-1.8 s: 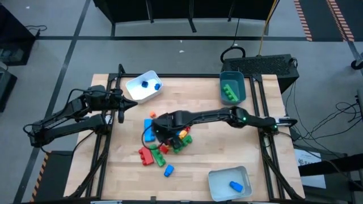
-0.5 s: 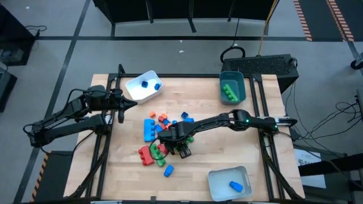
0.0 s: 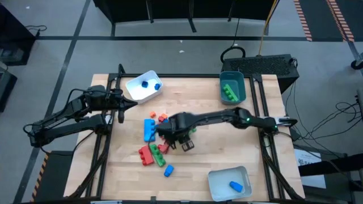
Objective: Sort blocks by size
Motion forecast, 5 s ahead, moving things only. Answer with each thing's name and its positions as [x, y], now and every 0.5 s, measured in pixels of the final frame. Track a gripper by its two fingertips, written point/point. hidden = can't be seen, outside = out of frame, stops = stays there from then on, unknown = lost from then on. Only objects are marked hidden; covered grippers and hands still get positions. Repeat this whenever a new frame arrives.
long green block: [187, 135] [223, 91] [227, 91] [230, 91] [230, 92] [227, 92] stops
robot's right gripper: [183, 137]/[180, 132] [206, 94]/[207, 89] [225, 75]/[229, 72] [228, 83]/[232, 80] [225, 85]/[232, 80] [199, 87]/[202, 80] [187, 128]/[184, 119] [185, 136]/[182, 128] [184, 135]/[180, 127] [184, 135]/[179, 128] [183, 134]/[182, 131]

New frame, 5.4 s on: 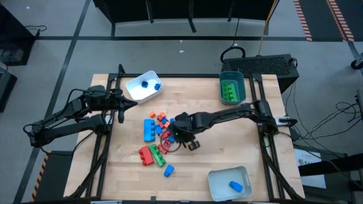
robot's right gripper: [183, 137]/[182, 134] [199, 161]/[197, 156] [222, 177]/[221, 172] [220, 183]/[220, 178] [219, 184]/[219, 180] [219, 186]/[220, 176] [206, 162]/[206, 152] [175, 161]/[171, 152] [170, 174]/[164, 168] [169, 176]/[163, 169] [170, 175]/[163, 166]

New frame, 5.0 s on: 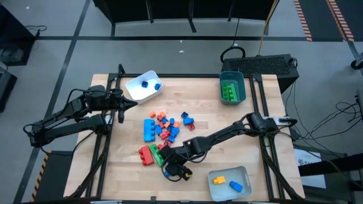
medium blue block: [168, 171] [168, 171] [168, 171] [168, 171] [184, 170] [203, 170] [221, 171] [229, 179] stops
robot's right gripper: [170, 175]/[163, 166] [171, 177]/[164, 168] [171, 174]/[165, 166] [170, 174]/[167, 170] [171, 167]/[168, 164] [197, 155]/[195, 151] [226, 177]/[226, 172] [231, 184]/[231, 179] [227, 194]/[228, 183] [206, 142]/[208, 132] [184, 132]/[182, 123]

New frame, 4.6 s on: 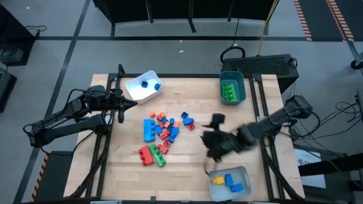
robot's right gripper: [201, 136]/[202, 127] [182, 134]/[180, 126] [177, 136]/[173, 130] [178, 133]/[174, 127] [177, 132]/[175, 129] [183, 140]/[182, 137] [203, 157]/[202, 153] [233, 177]/[235, 172] [239, 181]/[240, 177] [241, 184]/[243, 178] [231, 180]/[234, 172]

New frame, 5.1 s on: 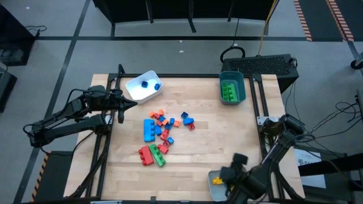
medium red block: [163, 149] [163, 149] [163, 149] [163, 149] [162, 148] [161, 146] [165, 147] [168, 151] [165, 156] [169, 159] [169, 160]
small red block: [166, 144] [166, 144] [166, 144] [166, 144] [166, 143] [166, 141] [170, 142] [172, 145] [169, 150] [173, 152] [173, 152]
robot's left gripper: [137, 103]/[137, 104] [137, 103]/[137, 104] [137, 103]/[137, 104] [137, 104]/[137, 104] [137, 104]/[137, 104] [137, 104]/[137, 104] [137, 104]/[137, 104] [149, 114]/[149, 114] [150, 117]/[150, 118] stops
robot's right gripper: [226, 175]/[228, 167] [188, 144]/[191, 137] [166, 153]/[168, 145] [161, 152]/[165, 141] [162, 151]/[166, 142] [163, 148]/[165, 145] [168, 149]/[168, 145] [170, 152]/[171, 148] [167, 158]/[168, 154] [172, 161]/[172, 155] [170, 164]/[171, 155]

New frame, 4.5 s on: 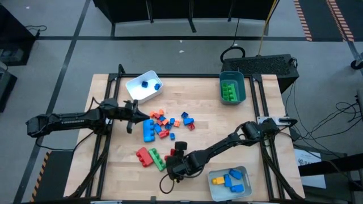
medium red block: [169, 159] [169, 160] [168, 161] [168, 162] [188, 167] [207, 172] [227, 177] stops
robot's right gripper: [172, 161]/[172, 155] [170, 164]/[171, 155] [169, 165]/[170, 155] [168, 165]/[169, 157] [171, 162]/[172, 158] [205, 165]/[206, 161] [229, 180]/[230, 175] [230, 181]/[232, 177] [228, 182]/[231, 175] [200, 165]/[204, 157] [161, 161]/[165, 151]

